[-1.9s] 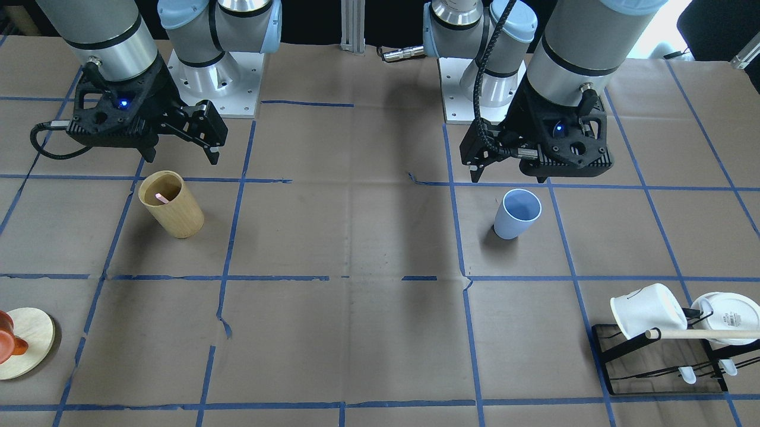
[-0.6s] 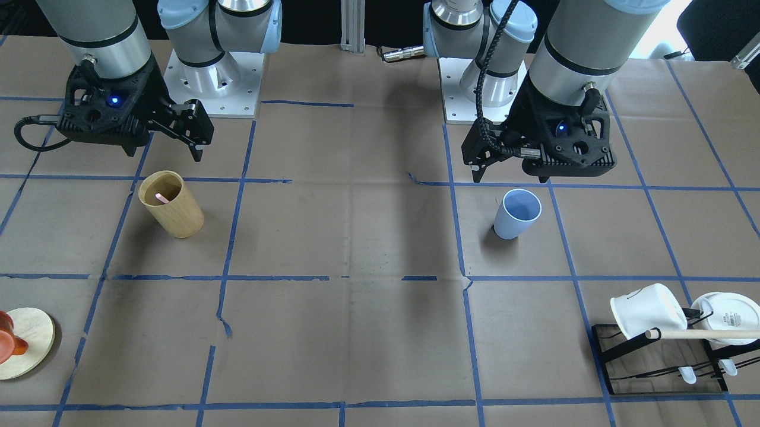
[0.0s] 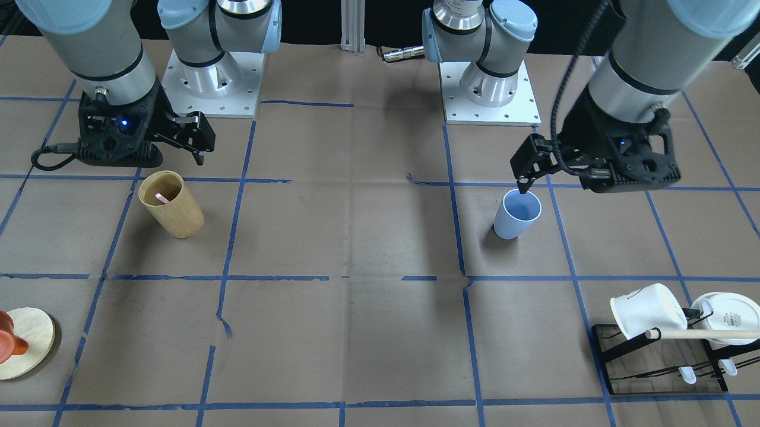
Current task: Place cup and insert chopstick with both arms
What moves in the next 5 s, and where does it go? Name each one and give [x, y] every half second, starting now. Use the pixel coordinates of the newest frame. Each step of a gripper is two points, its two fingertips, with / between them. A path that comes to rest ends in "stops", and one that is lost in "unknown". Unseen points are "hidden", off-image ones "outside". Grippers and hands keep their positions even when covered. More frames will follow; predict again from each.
light blue cup: [517, 213] [517, 213] [517, 213] [517, 213] [516, 214] [516, 216] [500, 221] [445, 236] [391, 251] [357, 259] [353, 257]
robot's left gripper: [581, 184]/[524, 189] [596, 202]/[548, 208] [578, 209]/[535, 211] [567, 206]/[527, 209] [554, 206]/[518, 208] [541, 208]/[525, 209] [534, 216]/[532, 216] [495, 235]/[493, 236] [407, 250]/[405, 250] [373, 245]/[371, 245] [377, 246]/[361, 249]
robot's right gripper: [199, 162]/[139, 160] [192, 173]/[131, 179] [201, 177]/[146, 193] [195, 182]/[141, 198] [190, 186]/[138, 202] [192, 191]/[140, 207] [185, 193]/[147, 204] [174, 194]/[159, 198] [168, 190]/[163, 192] [159, 190]/[154, 191] [139, 188]/[133, 190]

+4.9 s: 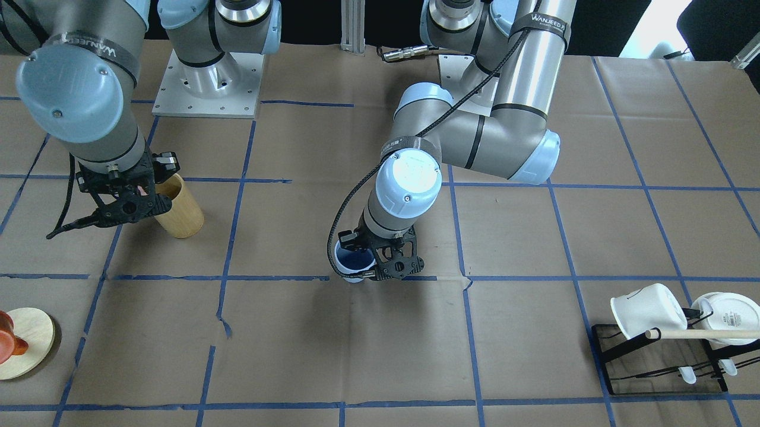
pink chopstick: hidden hidden [167, 194] [207, 189] [246, 189] [282, 205] [319, 220] [339, 233] [339, 244] [336, 246] [332, 244]
robot's left gripper: [373, 246]/[366, 247] [393, 244]/[351, 251] [421, 226]/[368, 228] [493, 195]/[437, 193] [546, 175]/[489, 171] [553, 170]/[496, 167] [554, 170]/[497, 167] [553, 170]/[496, 168] [554, 168]/[497, 165] stops
robot's right gripper: [146, 189]/[140, 190] [133, 184]/[126, 185] [145, 163]/[138, 164] [168, 152]/[161, 153] [236, 155]/[229, 156] [307, 183]/[300, 184] [329, 198]/[323, 199] [334, 212]/[328, 213] [336, 221]/[330, 222] [352, 217]/[311, 223] [318, 188]/[261, 198]

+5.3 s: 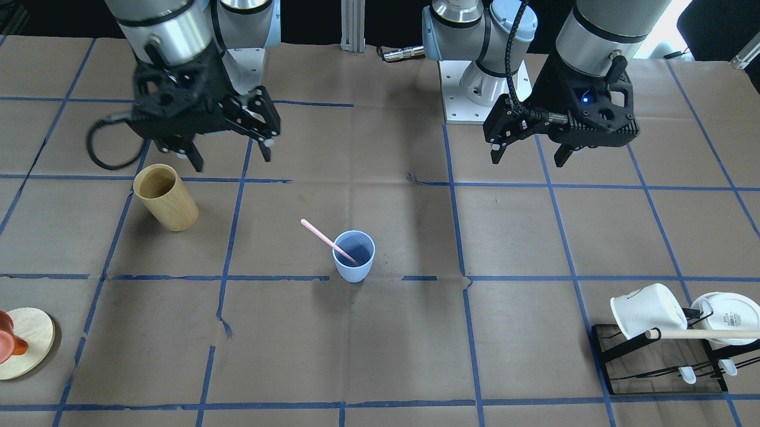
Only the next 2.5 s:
robot's right gripper: [266, 159]/[205, 167] [225, 123]/[163, 126] [225, 117]/[164, 118] [229, 114]/[170, 110] stops

